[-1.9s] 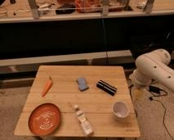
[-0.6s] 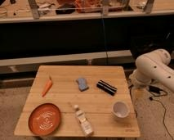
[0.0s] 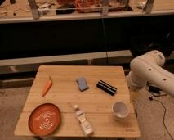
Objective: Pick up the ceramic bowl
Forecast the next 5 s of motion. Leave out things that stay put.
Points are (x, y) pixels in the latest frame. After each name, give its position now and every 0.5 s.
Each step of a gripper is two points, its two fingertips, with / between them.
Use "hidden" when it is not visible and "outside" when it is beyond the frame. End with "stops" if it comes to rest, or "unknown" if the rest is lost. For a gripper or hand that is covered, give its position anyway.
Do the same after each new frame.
robot's right gripper: (132, 102)/(126, 82) (128, 104)/(122, 83) (121, 103)/(113, 83) (115, 102)/(105, 82) (110, 99)/(99, 81) (106, 97)/(93, 80) (102, 96)/(88, 81) (100, 96)/(84, 82) (97, 95)/(80, 83) (94, 93)/(76, 84) (91, 92)/(71, 85)

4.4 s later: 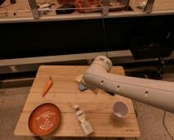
robot's right gripper: (95, 94)/(77, 83) (91, 92)/(72, 85) (89, 92)/(69, 87) (86, 92)/(66, 90) (82, 92)/(62, 92) (79, 92)/(59, 95) (74, 93)/(55, 98) (71, 95)/(52, 102) (67, 96)/(50, 105) (64, 97)/(49, 108) (62, 99)/(47, 111)

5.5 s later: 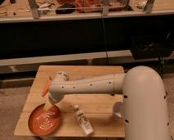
robot's right gripper: (61, 100)/(47, 113) (60, 101)/(46, 114) (59, 101)/(45, 115) (59, 101)/(45, 115) (59, 101)/(46, 115) (59, 101)/(46, 115) (59, 101)/(46, 116) (59, 101)/(46, 116) (59, 101)/(46, 116) stops

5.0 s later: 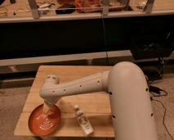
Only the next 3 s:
orange ceramic bowl: (45, 119) (45, 119) (45, 117) (45, 115) (45, 113) stops
robot's right gripper: (59, 100)/(47, 115) (59, 100)/(48, 114) (58, 102)/(50, 111) (55, 103)/(54, 104) (55, 101)/(55, 102) stops

